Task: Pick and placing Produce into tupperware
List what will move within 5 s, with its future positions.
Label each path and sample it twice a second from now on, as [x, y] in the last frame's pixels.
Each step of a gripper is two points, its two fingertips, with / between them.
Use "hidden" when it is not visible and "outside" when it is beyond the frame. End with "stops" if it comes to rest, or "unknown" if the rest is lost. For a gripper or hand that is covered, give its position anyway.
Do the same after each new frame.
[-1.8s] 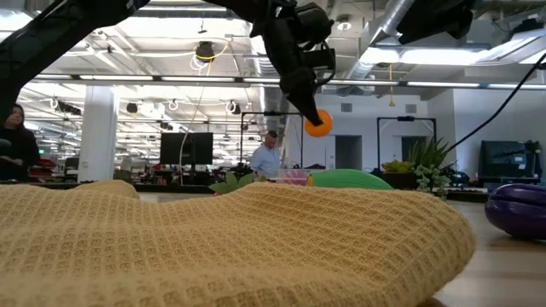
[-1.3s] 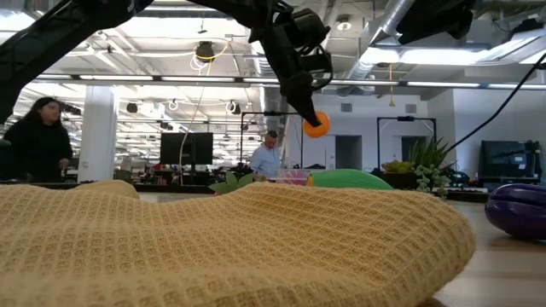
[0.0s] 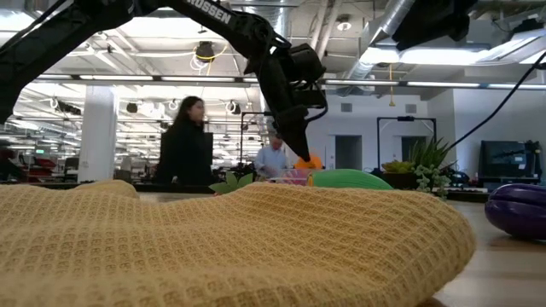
robot's left gripper: [305, 159]/[307, 161] [301, 140]/[304, 138] [282, 71]/[281, 60] [248, 24]/[245, 13] outside [140, 41]/[140, 27] [132, 53]/[131, 37] [133, 53]/[132, 38] stops
robot's right gripper: [394, 40]/[398, 49] [394, 42]/[398, 50] [405, 48]/[408, 58] [391, 72]/[387, 83] [362, 95]/[358, 110] [368, 110]/[360, 129] [372, 158]/[364, 171] [371, 173]/[365, 184] [373, 170]/[366, 186] [358, 166]/[353, 182] [364, 168]/[355, 182]

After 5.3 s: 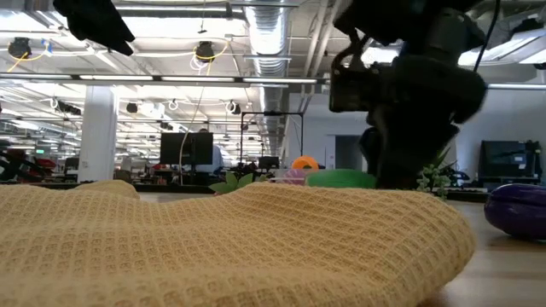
green toy corn cob: [351, 185] [348, 185] [346, 185] [346, 185] [339, 184] [328, 182] [325, 183] [316, 182] stops
robot's right gripper: [375, 200]/[364, 207] [365, 206]/[358, 214] [364, 209]/[358, 215] [362, 208]/[358, 215] [366, 193]/[362, 206] [361, 178]/[357, 195] [354, 172]/[346, 189] [332, 161]/[331, 183] [313, 145]/[314, 175] [296, 129]/[289, 158] [291, 168]/[278, 188]

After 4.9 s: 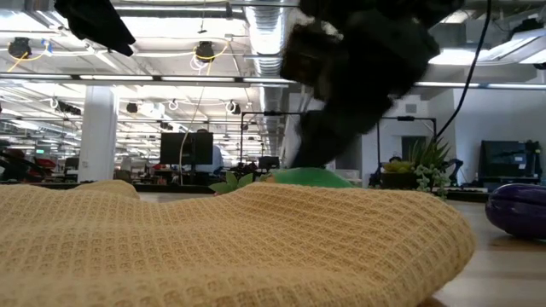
green toy corn cob: [312, 182] [319, 182] [323, 182] [325, 182] [328, 182] [328, 182] [324, 153] [293, 86] [301, 50] [323, 74] [337, 100]
robot's left gripper: [133, 54]/[133, 44] [131, 56]/[131, 45] [129, 57]/[128, 47] [129, 57]/[128, 47] [129, 57]/[128, 47] [130, 66]/[129, 57] [130, 79]/[128, 71] stops
robot's right gripper: [304, 160]/[289, 181] [304, 208]/[287, 215] [321, 218]/[302, 220] [329, 222]/[310, 224] [326, 224]/[312, 225] [318, 214]/[306, 217] [308, 170]/[303, 182] [258, 76]/[266, 102] [275, 42]/[284, 65] [308, 81]/[319, 94] [316, 103]/[330, 109]

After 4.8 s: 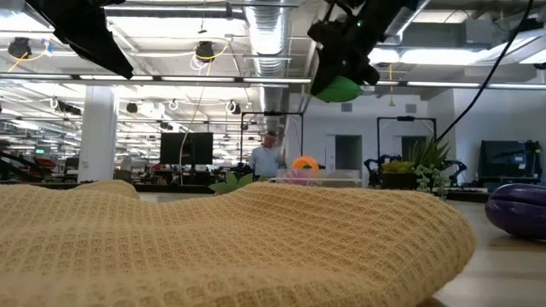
green toy corn cob: [336, 88] [338, 118] [338, 145] [337, 149] [336, 154] [335, 162] [335, 171] stops
robot's left gripper: [133, 77]/[131, 71] [135, 75]/[134, 69] [135, 75]/[134, 69] [136, 74]/[135, 68] [136, 74]/[136, 68] [136, 74]/[135, 68] [136, 74]/[135, 68] [150, 60]/[151, 49] [182, 33]/[186, 21] [209, 42]/[223, 42] [247, 58]/[252, 42]
robot's right gripper: [312, 94]/[326, 101] [316, 125]/[331, 129] [318, 166]/[335, 167] [318, 158]/[336, 160] [315, 156]/[334, 159] [309, 154]/[331, 157] [309, 144]/[331, 148] [325, 82]/[344, 90] [358, 42]/[368, 53] [386, 12]/[392, 24] [413, 31]/[417, 51]

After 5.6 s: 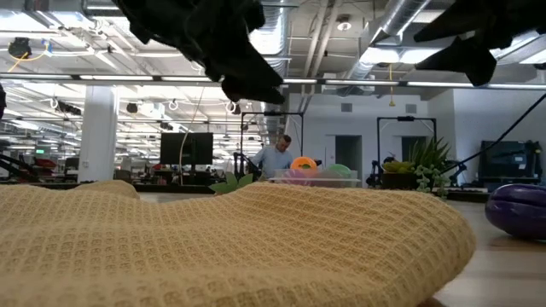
robot's left gripper: [282, 98]/[279, 83] [299, 134]/[295, 124] [301, 140]/[300, 133] [304, 135]/[303, 128] [306, 128]/[307, 121] [345, 154]/[350, 150] [344, 186]/[347, 188] [328, 198]/[329, 202] [328, 197]/[330, 202] [334, 195]/[335, 197] [333, 208]/[335, 210]
robot's right gripper: [414, 38]/[415, 67] [426, 37]/[423, 66] [465, 17]/[447, 52] [483, 17]/[459, 45] stops

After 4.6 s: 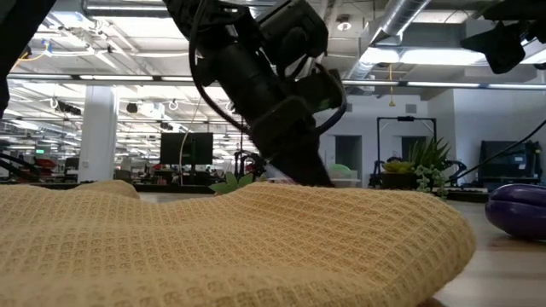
small red toy fruit: hidden hidden hidden [354, 153] [340, 145] [327, 133] [327, 137] [335, 170] stops
robot's left gripper: [335, 198]/[336, 201] [333, 208]/[336, 210] [337, 206]/[339, 207] [351, 171]/[354, 170] [349, 132]/[352, 132] [329, 134]/[333, 134] [329, 130]/[333, 129] [328, 130]/[336, 129] [324, 136]/[329, 130] [279, 102]/[274, 88] [229, 88]/[215, 68]
robot's right gripper: [486, 15]/[462, 45] [486, 15]/[462, 45] [486, 15]/[462, 45] [486, 15]/[462, 45] [486, 16]/[462, 45] [486, 16]/[462, 46] [486, 16]/[462, 46] [486, 16]/[462, 46] [484, 14]/[464, 50] [475, 2]/[457, 41] outside/[453, 10]

